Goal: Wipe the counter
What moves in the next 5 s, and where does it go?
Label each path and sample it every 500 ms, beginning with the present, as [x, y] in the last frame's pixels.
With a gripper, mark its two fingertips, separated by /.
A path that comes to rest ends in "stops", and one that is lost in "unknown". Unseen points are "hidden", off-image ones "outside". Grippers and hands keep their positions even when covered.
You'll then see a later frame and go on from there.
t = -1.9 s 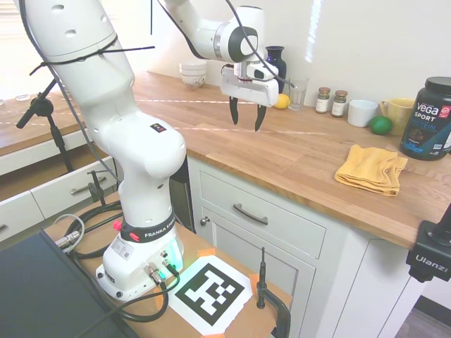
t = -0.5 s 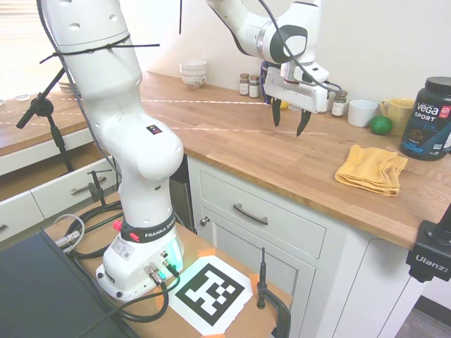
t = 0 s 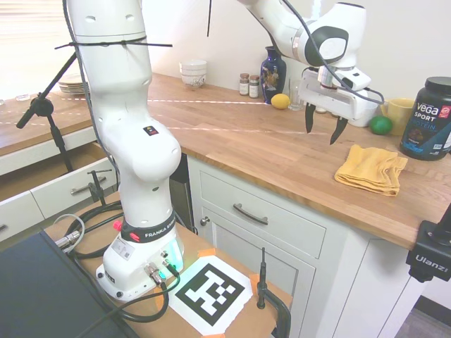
yellow cloth: [371, 170] [371, 170] [371, 170] [371, 170] [371, 170] [370, 168] [367, 166] [365, 164] [348, 154] [326, 145] [302, 137]
gripper: outside/[226, 333] outside outside outside outside outside outside outside outside outside [285, 302]/[284, 297]

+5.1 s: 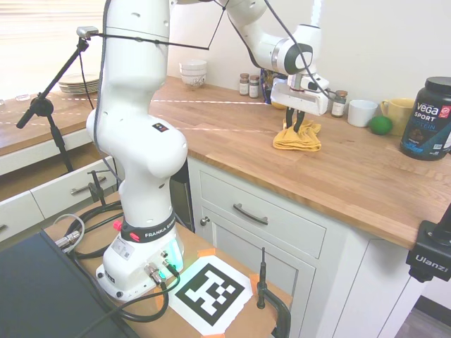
yellow cloth: [297, 136] [274, 130] [258, 126] [243, 123] [234, 122] [234, 122] [245, 124] [265, 129] [284, 135] [304, 142] [323, 151]
gripper: [284, 292]/[283, 287] [278, 249]/[277, 245] [273, 226]/[272, 223] [265, 208]/[264, 205] [260, 198]/[259, 196] [260, 200]/[260, 198] [267, 213]/[266, 210] [272, 240]/[271, 236] [274, 273]/[274, 269] [269, 321]/[270, 315] outside

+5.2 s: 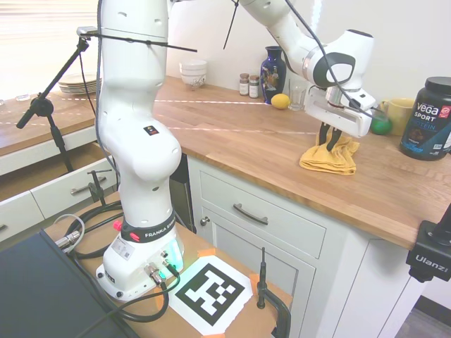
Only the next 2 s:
yellow cloth: [330, 154] [335, 157] [339, 160] stops

